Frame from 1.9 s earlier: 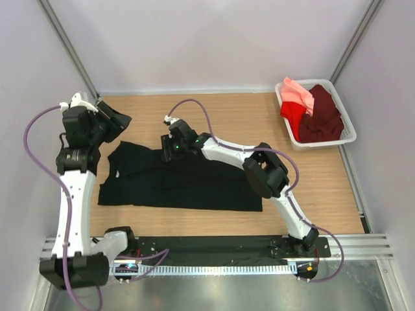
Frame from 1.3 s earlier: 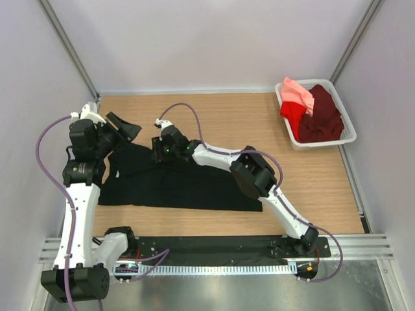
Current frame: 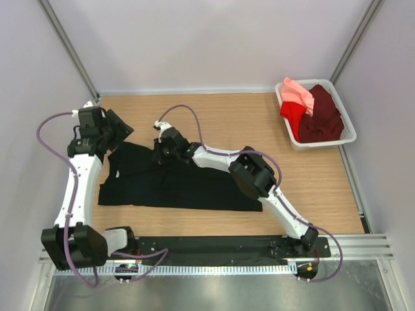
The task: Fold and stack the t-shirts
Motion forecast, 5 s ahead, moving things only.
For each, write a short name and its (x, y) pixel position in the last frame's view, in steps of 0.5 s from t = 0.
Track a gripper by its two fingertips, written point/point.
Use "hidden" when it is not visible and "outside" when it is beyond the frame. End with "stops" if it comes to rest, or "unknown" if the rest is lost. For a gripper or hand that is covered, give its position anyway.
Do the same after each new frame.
robot's left gripper: (122, 138)/(131, 129) (97, 161)/(105, 148) (111, 177)/(118, 164) (114, 177)/(120, 165) (111, 170)/(117, 158) (116, 172)/(121, 159) (120, 174)/(124, 164) (123, 171)/(124, 168) (119, 167)/(119, 167) (118, 178)/(118, 178) (120, 192)/(120, 192)
robot's right gripper: (152, 160)/(152, 160) (151, 172)/(152, 172) (150, 178)/(151, 178) (153, 182)/(153, 182) (152, 183)/(153, 182) (152, 185)/(153, 185) (152, 185)/(153, 185) (153, 185)/(153, 185) (152, 181)/(153, 181) (157, 185)/(157, 185) (160, 192)/(160, 192)

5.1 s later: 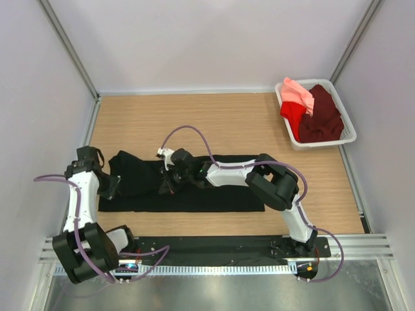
black t-shirt: (182, 184) (183, 184) (183, 183) (185, 181) (185, 177) (188, 172) (192, 167) stops
robot's left gripper: (120, 194)/(120, 194) (120, 195)/(122, 190) (118, 168)/(124, 157) (122, 165)/(129, 156) (127, 151)/(132, 144) (132, 139)/(132, 139) (133, 128)/(134, 127) (121, 132)/(126, 122) (145, 157)/(152, 149) stops
robot's right gripper: (160, 192)/(161, 192) (165, 195)/(167, 194) (180, 177)/(184, 175) (201, 155)/(205, 154) (205, 152)/(209, 151) (207, 150)/(212, 150) (213, 149)/(217, 149) (219, 153)/(224, 152) (229, 169)/(234, 167) stops

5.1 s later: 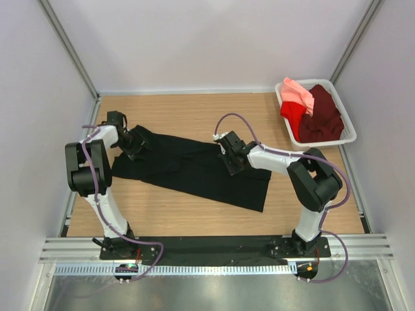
black t-shirt: (192, 168) (192, 168) (192, 168) (189, 169) (177, 171) stops
robot's left gripper: (145, 158)/(152, 150) (145, 158)/(152, 150) (144, 159)/(151, 150) (141, 159)/(149, 150) (125, 169)/(134, 158) (123, 170)/(133, 160) (126, 154)/(134, 143) (130, 163)/(138, 152) stops
robot's right gripper: (232, 171)/(233, 171) (233, 171)/(233, 171) (234, 171)/(234, 171) (232, 174)/(234, 173) (247, 166)/(254, 166) (251, 167)/(261, 169) (253, 165)/(262, 167) (252, 170)/(259, 172) (251, 166)/(258, 168) (250, 155)/(260, 157) (244, 152)/(250, 152)

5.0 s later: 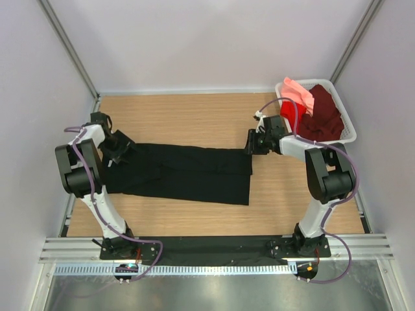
black t-shirt: (174, 172) (175, 170) (178, 164) (178, 164) (183, 159) (187, 154) (187, 154) (185, 158) (182, 165) stops
robot's left gripper: (129, 162)/(137, 151) (128, 161)/(136, 150) (137, 132)/(145, 121) (129, 153)/(137, 145) (139, 137)/(146, 129) (143, 127)/(151, 119) (143, 146)/(152, 137) (128, 145)/(139, 137) (148, 191)/(159, 181) (150, 192)/(160, 181) (137, 148)/(145, 139)
robot's right gripper: (244, 152)/(250, 152) (251, 150)/(251, 150) (257, 152)/(265, 154) (240, 155)/(247, 156) (240, 179)/(246, 179) (234, 171)/(243, 171) (237, 165)/(247, 163) (236, 177)/(241, 177) (237, 197)/(245, 197) (244, 207)/(244, 207) (241, 197)/(248, 197)

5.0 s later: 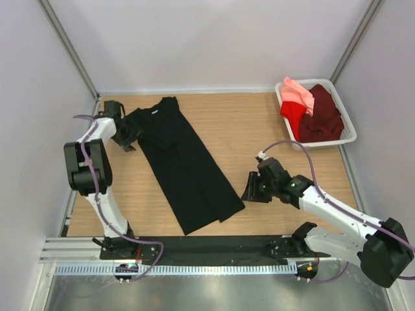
robot's left gripper: (137, 149)/(145, 139) (133, 137)/(140, 131) (129, 126)/(135, 120) (133, 117)/(133, 117) (125, 132)/(132, 123) (160, 191)/(172, 183) (165, 220)/(177, 211) (168, 224)/(177, 215) (170, 225)/(177, 217) (173, 225)/(174, 223) (171, 222)/(171, 222)
robot's right gripper: (242, 199)/(248, 199) (239, 192)/(246, 192) (237, 189)/(244, 189) (234, 186)/(242, 186) (229, 190)/(238, 189) (225, 195)/(233, 194) (231, 202)/(237, 202) (233, 206)/(239, 205) (234, 208)/(238, 208) (235, 208)/(235, 208) (232, 206)/(232, 206)

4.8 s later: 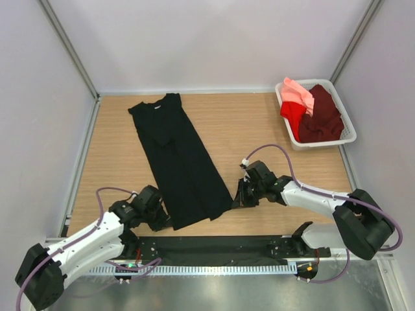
black t-shirt: (180, 161) (180, 161) (177, 156) (174, 148) (171, 141) (168, 134) (167, 133) (167, 133) (167, 133) (179, 143) (196, 156)
robot's left gripper: (173, 224)/(173, 224) (174, 219)/(174, 219) (168, 196)/(168, 196) (155, 164)/(155, 164) (147, 145)/(147, 145) (140, 140)/(140, 140) (128, 138)/(133, 133) (145, 174)/(152, 167) (146, 173)/(151, 167) (148, 170)/(148, 170) (158, 191)/(162, 189)
robot's right gripper: (232, 207)/(232, 207) (232, 206)/(232, 206) (216, 180)/(216, 180) (202, 142)/(202, 142) (198, 132)/(198, 132) (191, 122)/(191, 122) (189, 124)/(198, 124) (202, 144)/(210, 143) (202, 158)/(207, 156) (202, 160)/(202, 160) (228, 189)/(228, 189)

